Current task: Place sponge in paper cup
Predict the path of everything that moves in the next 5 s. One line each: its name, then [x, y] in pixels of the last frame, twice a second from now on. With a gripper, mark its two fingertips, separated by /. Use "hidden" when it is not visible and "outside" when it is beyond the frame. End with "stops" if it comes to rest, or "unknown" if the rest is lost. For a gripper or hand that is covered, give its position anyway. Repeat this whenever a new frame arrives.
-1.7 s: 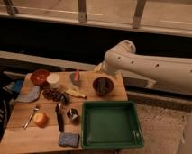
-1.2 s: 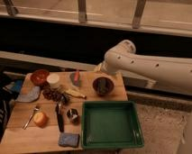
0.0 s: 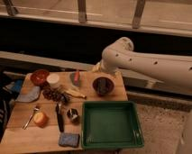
robot's right gripper: [96, 71]/[116, 75] [85, 79]/[106, 80] [80, 96]/[102, 95] [80, 98]/[102, 97] [77, 100]/[99, 97] [66, 114]/[89, 109] [60, 123]/[83, 118] [59, 126]/[82, 122] [58, 125]/[81, 120] [56, 126]/[78, 122] [59, 133]/[81, 129]

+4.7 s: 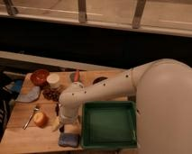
blue sponge: [69, 140] [69, 140] [69, 140] [68, 140] [65, 141] [63, 132] [60, 118] [63, 100] [66, 90] [65, 85] [59, 75]
green plastic tray: [112, 125] [115, 125] [117, 126] stops
robot's right gripper: [56, 129]/[78, 124] [61, 134]/[83, 131] [64, 135]/[85, 134] [66, 137]/[82, 136] [72, 137]/[75, 137] [72, 131]/[73, 131] [68, 114]/[70, 113] [73, 95]/[75, 95] [76, 87]/[77, 87] [75, 83]/[77, 83] [70, 71]/[71, 71]

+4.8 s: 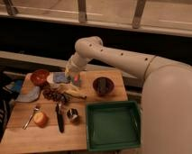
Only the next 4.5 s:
blue sponge: [62, 78] [55, 72] [49, 70] [46, 69] [48, 71] [50, 72] [52, 73] [50, 75] [50, 77] [52, 77]
robot's right gripper: [71, 75]/[73, 75] [65, 69]/[66, 69] [55, 67]/[56, 67] [55, 65]/[56, 65] [60, 66]/[62, 66] [64, 67]/[65, 67] [61, 70]/[62, 70] [57, 72]/[60, 72] [52, 73]/[66, 75] [52, 72]/[70, 75]

